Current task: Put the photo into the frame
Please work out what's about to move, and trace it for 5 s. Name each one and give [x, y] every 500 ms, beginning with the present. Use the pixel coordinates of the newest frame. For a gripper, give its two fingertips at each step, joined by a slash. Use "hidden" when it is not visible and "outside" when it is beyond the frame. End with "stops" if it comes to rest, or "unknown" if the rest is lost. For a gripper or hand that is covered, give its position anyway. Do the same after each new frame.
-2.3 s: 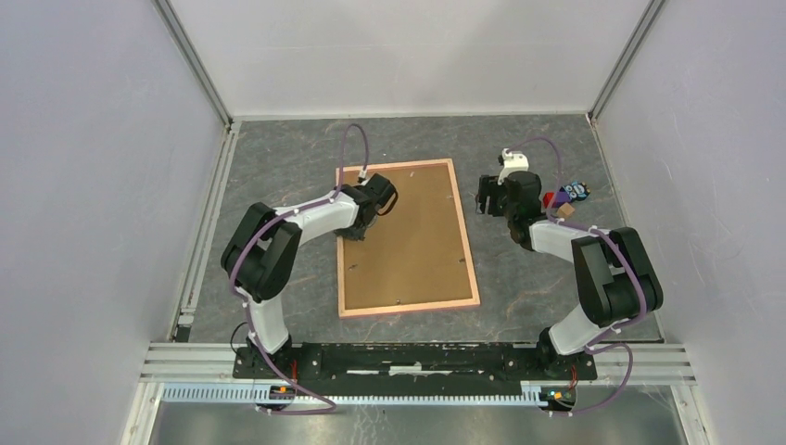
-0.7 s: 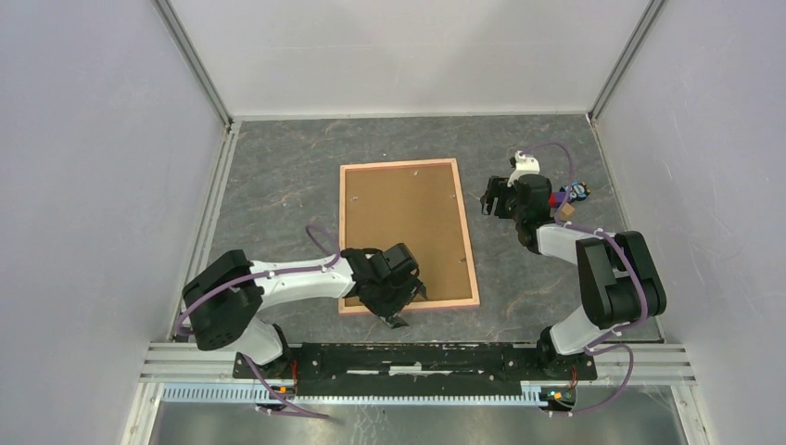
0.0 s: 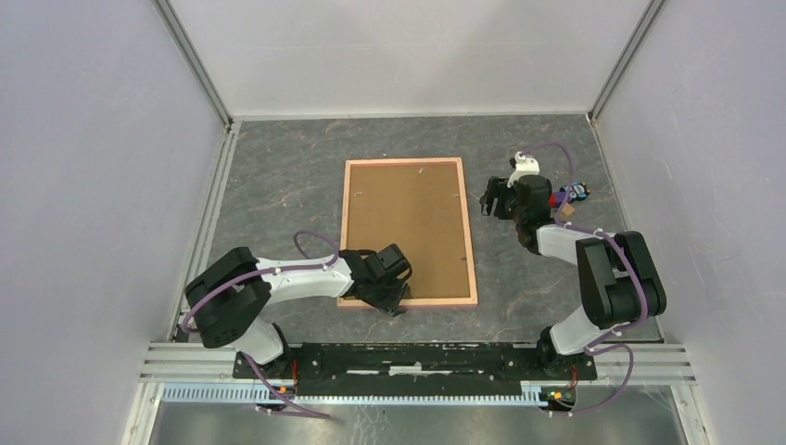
pink wooden picture frame: [405, 229] [425, 217] [438, 213] [428, 215] [411, 216] stops
robot's left gripper: [403, 309]/[408, 298] [393, 286]/[401, 279] [378, 263]/[389, 262] [351, 244]/[359, 246] [336, 243]/[340, 245] stops
robot's right gripper: [482, 199]/[505, 199] [482, 199]/[505, 199] [482, 200]/[505, 200] [494, 200]/[521, 200] [494, 204]/[518, 202] [483, 205]/[505, 203] [480, 206]/[501, 202] [476, 205]/[496, 201] stops

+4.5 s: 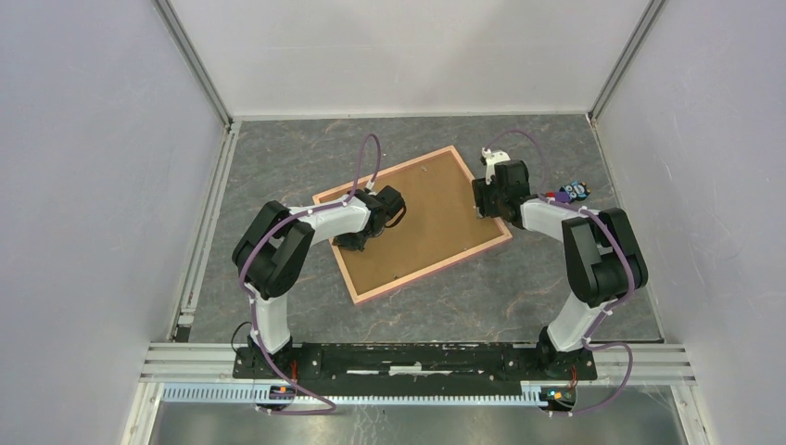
robot's left gripper: [335, 243]/[338, 244] [335, 243]/[338, 244] [335, 243]/[338, 244] [335, 243]/[338, 244] [339, 245]/[348, 250] [416, 281]/[437, 287] [428, 286]/[448, 277] [411, 274]/[420, 254] [409, 266]/[412, 256] [395, 262]/[400, 254] [381, 246]/[390, 243]
robot's right gripper: [479, 208]/[498, 204] [479, 206]/[492, 203] [483, 201]/[490, 200] [485, 201]/[488, 200] [487, 201]/[490, 200] [492, 201]/[496, 200] [494, 204]/[497, 203] [493, 212]/[496, 211] [495, 213]/[498, 212] [497, 212]/[514, 211] [493, 213]/[516, 211]

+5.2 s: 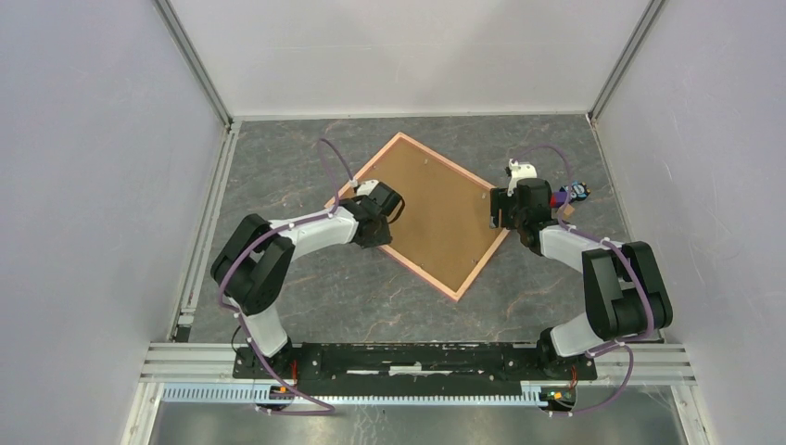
pink wooden picture frame: [426, 209] [422, 216] [417, 220] [413, 221] [405, 217] stops
robot's left gripper: [372, 243]/[381, 241] [362, 249]/[373, 246] [371, 263]/[375, 259] [357, 248]/[358, 248] [347, 239]/[348, 239] stops
robot's right gripper: [493, 214]/[517, 211] [493, 213]/[519, 211] [493, 214]/[518, 212] [486, 214]/[511, 213] [465, 213]/[490, 211] [459, 219]/[483, 216] [459, 220]/[482, 218] [462, 224]/[483, 221] [463, 225]/[480, 222] [468, 224]/[477, 222] [469, 223]/[476, 221]

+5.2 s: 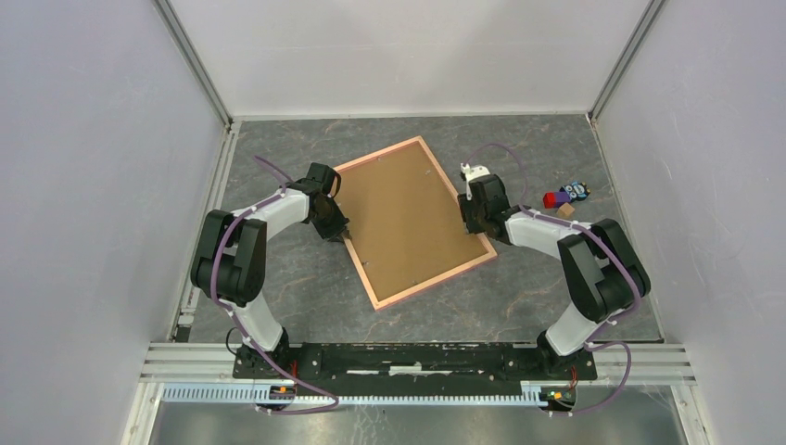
pink wooden picture frame: [403, 215] [405, 215] [412, 217] [422, 219] stops
robot's left gripper: [346, 239]/[347, 238] [348, 239]/[349, 239] [361, 236]/[362, 236] [365, 236]/[366, 236] [366, 236]/[367, 236] [366, 237]/[367, 236] [366, 236]/[367, 236] [366, 236]/[367, 236] [366, 236]/[367, 236] [365, 236]/[366, 235] [349, 251]/[372, 247]
robot's right gripper: [466, 224]/[478, 220] [464, 222]/[488, 217] [451, 197]/[476, 194] [455, 176]/[480, 177] [454, 183]/[478, 184] [454, 177]/[477, 178] [453, 176]/[475, 177] [457, 176]/[471, 176] [462, 176]/[470, 176] [458, 179]/[472, 178] [464, 190]/[478, 189]

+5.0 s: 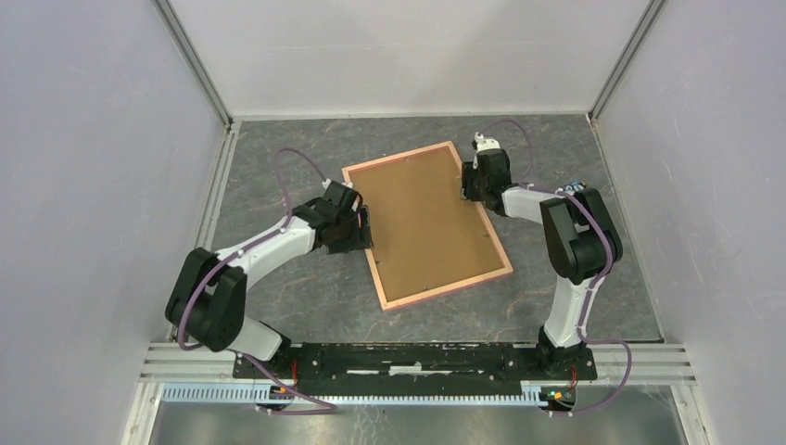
pink wooden picture frame: [422, 219] [426, 211] [426, 209] [425, 210] [425, 205] [422, 204] [417, 208] [413, 211] [408, 211] [404, 210] [400, 210]
robot's left gripper: [349, 249]/[372, 246] [354, 265]/[376, 254] [385, 296]/[405, 275] [407, 287]/[415, 269] [406, 281]/[410, 274] [366, 253]/[373, 251] [339, 247]/[346, 247] [323, 243]/[352, 245] [353, 255]/[383, 261] [386, 262]/[416, 276] [404, 265]/[432, 284]
robot's right gripper: [464, 190]/[478, 189] [483, 198]/[483, 198] [488, 212]/[488, 212] [488, 210]/[488, 210] [486, 209]/[496, 216] [494, 198]/[523, 205] [485, 194]/[514, 199] [500, 200]/[528, 211] [475, 229]/[496, 245] [468, 225]/[479, 237] [468, 230]/[472, 235]

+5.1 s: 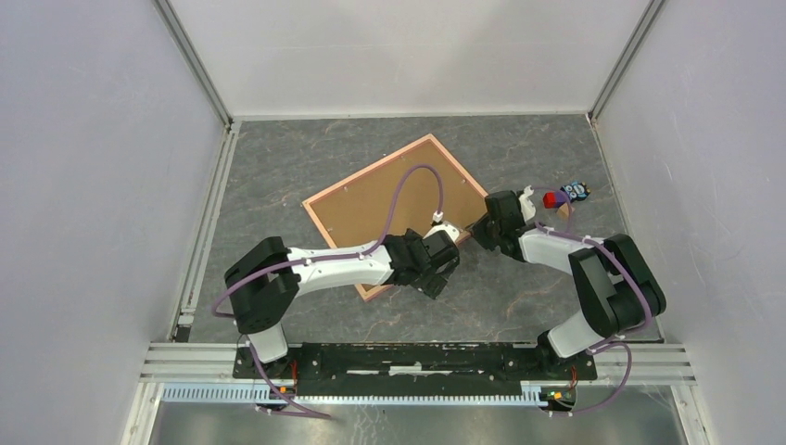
pink wooden picture frame: [399, 210] [397, 218] [395, 229] [392, 232] [397, 230] [403, 225] [399, 217] [382, 209] [376, 209] [424, 217] [448, 219]
robot's left gripper: [404, 265]/[433, 285] [407, 263]/[434, 284] [413, 264]/[431, 290] [412, 263]/[424, 286] [409, 270]/[411, 276] [409, 259]/[411, 266] [394, 237]/[398, 244] [367, 190]/[375, 195] [342, 189]/[349, 187] [372, 216]/[376, 213] [412, 235]/[416, 232]
robot's right gripper: [468, 230]/[472, 235] [466, 239]/[470, 243] [467, 249]/[471, 253] [467, 244]/[471, 247] [468, 240]/[472, 244] [499, 167]/[535, 170] [521, 151]/[558, 153] [518, 178]/[554, 179] stops

